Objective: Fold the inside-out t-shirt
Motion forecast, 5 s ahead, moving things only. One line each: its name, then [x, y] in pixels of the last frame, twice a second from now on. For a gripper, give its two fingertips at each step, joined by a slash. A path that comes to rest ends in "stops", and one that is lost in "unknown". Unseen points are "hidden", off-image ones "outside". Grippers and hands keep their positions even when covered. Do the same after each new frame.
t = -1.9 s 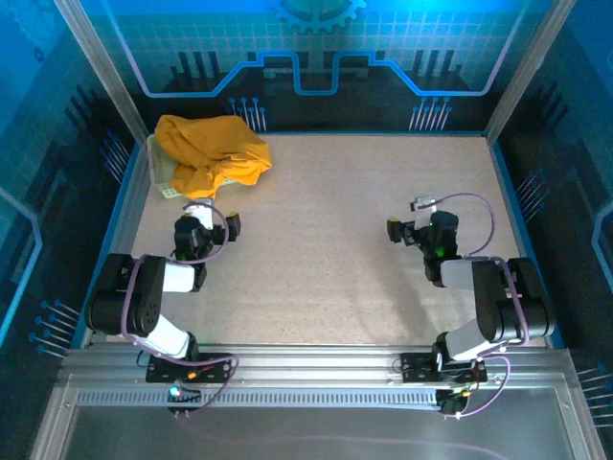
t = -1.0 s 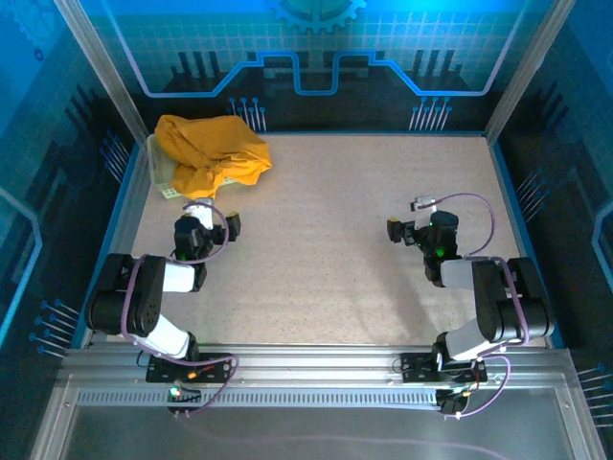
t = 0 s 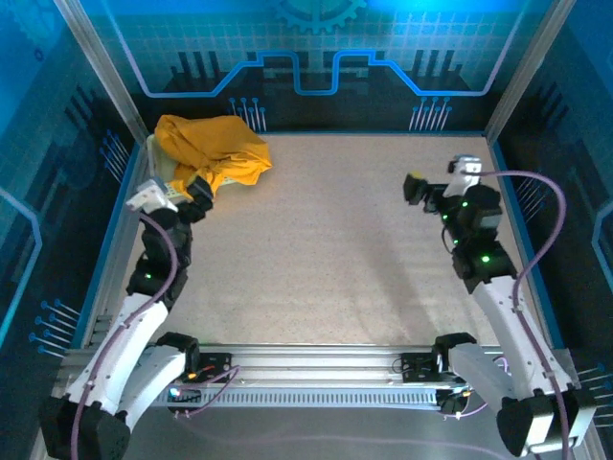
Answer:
orange t-shirt: [212, 153] [212, 154] [212, 154] [211, 155] [205, 154] [196, 145] [215, 111] [250, 156] [288, 222] [312, 248] [328, 247]
pale green plastic basket: [197, 158] [197, 158] [197, 158] [195, 159] [194, 159] [187, 159] stops
robot's left gripper: [162, 195]/[194, 178] [171, 166]/[200, 145] [183, 164]/[208, 145] [200, 177]/[223, 160] [207, 167]/[211, 164] [180, 136]/[181, 135] [186, 76]/[187, 74] [290, 146]/[291, 146] [272, 239]/[301, 236] [259, 257]/[281, 251] [271, 254]/[271, 254]
robot's right gripper: [414, 173]/[452, 174] [430, 182]/[458, 195] [380, 195]/[414, 195] [361, 207]/[396, 202] [362, 209]/[398, 204] [367, 211]/[403, 206] [369, 215]/[405, 210] [371, 221]/[407, 216] [344, 245]/[377, 236] [322, 267]/[348, 257] [352, 248]/[353, 248]

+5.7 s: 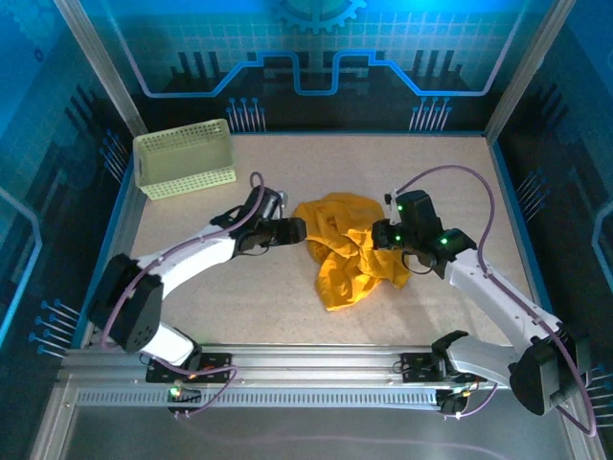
orange t-shirt: [350, 245] [350, 244] [350, 243] [338, 241] [326, 239] [314, 237] [321, 239] [325, 241] [328, 242] [327, 222] [325, 213]
robot's left gripper: [284, 233]/[302, 231] [310, 215]/[325, 212] [294, 192]/[295, 192] [270, 206]/[270, 206] [271, 224]/[271, 223] [271, 223]/[271, 223] [296, 240]/[296, 240] [271, 236]/[293, 230] [255, 217]/[278, 207] [254, 172]/[255, 172] [231, 189]/[232, 189]
robot's right gripper: [375, 229]/[376, 229] [375, 235]/[376, 235] [383, 220]/[383, 220] [367, 219]/[383, 219] [325, 276]/[347, 264] [330, 264]/[341, 259] [375, 231]/[376, 231] [396, 248]/[397, 248] [398, 246]/[399, 246] [420, 195]/[421, 195] [419, 197]/[420, 197]

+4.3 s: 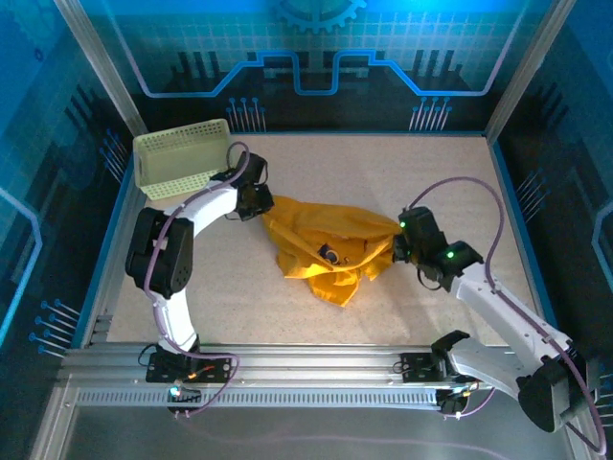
orange t-shirt: [329, 242] [324, 191] [327, 247] [328, 247] [327, 247] [324, 248] [319, 248] [314, 247] [314, 243] [317, 229] [327, 216]
robot's left gripper: [262, 208]/[263, 208] [213, 129]/[213, 128] [241, 261]/[253, 256] [234, 249]/[256, 240] [236, 264]/[252, 257] [238, 243]/[239, 242] [220, 244]/[221, 244] [219, 244]/[219, 244] [217, 244]/[218, 243] [166, 178]/[167, 178] [84, 165]/[85, 165]
robot's right gripper: [405, 240]/[406, 240] [437, 150]/[438, 150] [407, 270]/[408, 270] [405, 259]/[406, 259] [408, 258]/[409, 258] [374, 233]/[375, 233] [367, 246]/[386, 243] [386, 269]/[403, 272] [406, 261]/[406, 261] [475, 179]/[476, 179] [591, 164]/[592, 165]

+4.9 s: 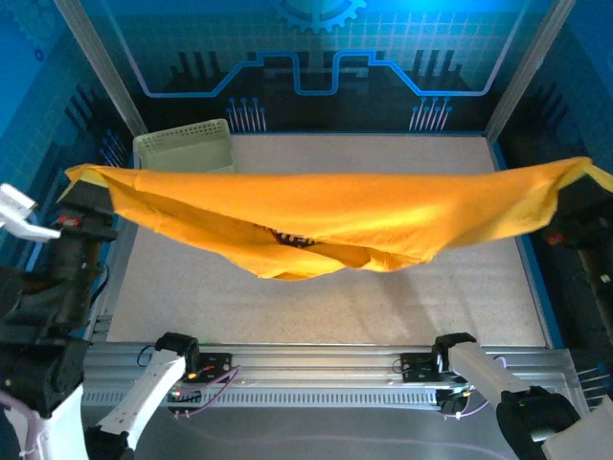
orange t-shirt: [326, 213] [332, 228] [339, 243] [339, 243] [339, 243] [339, 242] [339, 240] [346, 225] [349, 215] [343, 241] [347, 231]
robot's left gripper: [93, 167]/[94, 167] [197, 143]/[198, 143] [238, 178]/[248, 172] [240, 180]/[263, 172] [233, 186]/[257, 178] [244, 179]/[252, 176] [237, 179]/[238, 178] [191, 168]/[191, 168] [136, 149]/[136, 149] [233, 131]/[233, 131] [245, 143]/[267, 132]
robot's right gripper: [576, 162]/[577, 163] [468, 147]/[469, 147] [422, 169]/[440, 175] [387, 179]/[411, 181] [375, 184]/[396, 187] [383, 190]/[391, 192] [405, 181]/[405, 181] [469, 159]/[470, 159] [550, 143]/[551, 143] [438, 123]/[439, 123] [392, 135]/[412, 140]

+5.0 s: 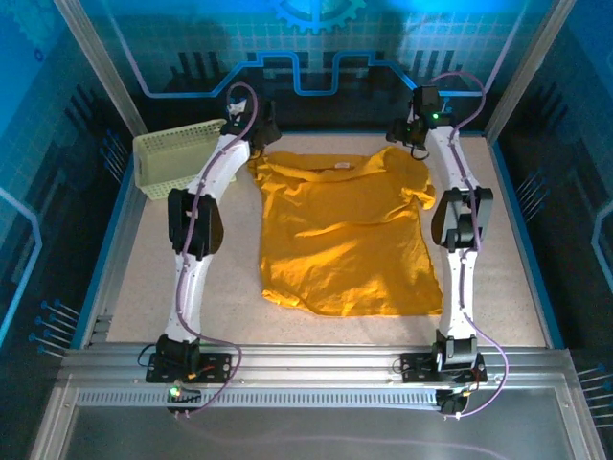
orange t-shirt: [347, 231] [347, 231] [346, 224] [346, 217] stops
robot's left gripper: [245, 143]/[267, 132] [245, 182]/[278, 173] [268, 270]/[299, 268] [273, 255]/[305, 253] [315, 261]/[339, 288] [331, 272]/[342, 294] [335, 283]/[338, 288] [340, 278]/[341, 280] [340, 279]/[344, 286] [337, 283]/[342, 292] [341, 283]/[342, 284]
robot's right gripper: [392, 135]/[412, 140] [403, 165]/[432, 171] [381, 266]/[406, 274] [387, 229]/[408, 241] [398, 237]/[423, 248] [399, 253]/[425, 264] stops

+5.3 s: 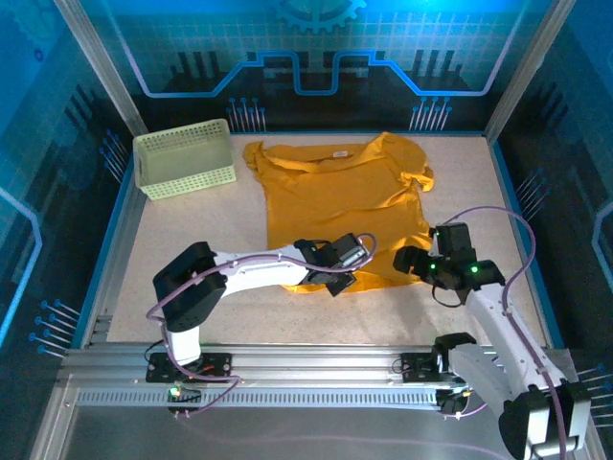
robot's left gripper: [340, 274]/[340, 274] [342, 246]/[342, 246] [350, 231]/[350, 231] [351, 229]/[351, 229] [353, 228]/[353, 228] [368, 210]/[368, 210] [371, 214]/[371, 214] [366, 210]/[366, 210] [411, 220]/[411, 220] [404, 211]/[404, 211] [374, 192]/[375, 192]
robot's right gripper: [399, 260]/[425, 270] [342, 293]/[363, 286] [323, 282]/[345, 272] [320, 260]/[343, 253] [330, 225]/[354, 223] [329, 214]/[355, 217] [345, 215]/[369, 223] [346, 215]/[371, 222] [329, 194]/[354, 205] [318, 203]/[342, 215] [322, 205]/[342, 215]

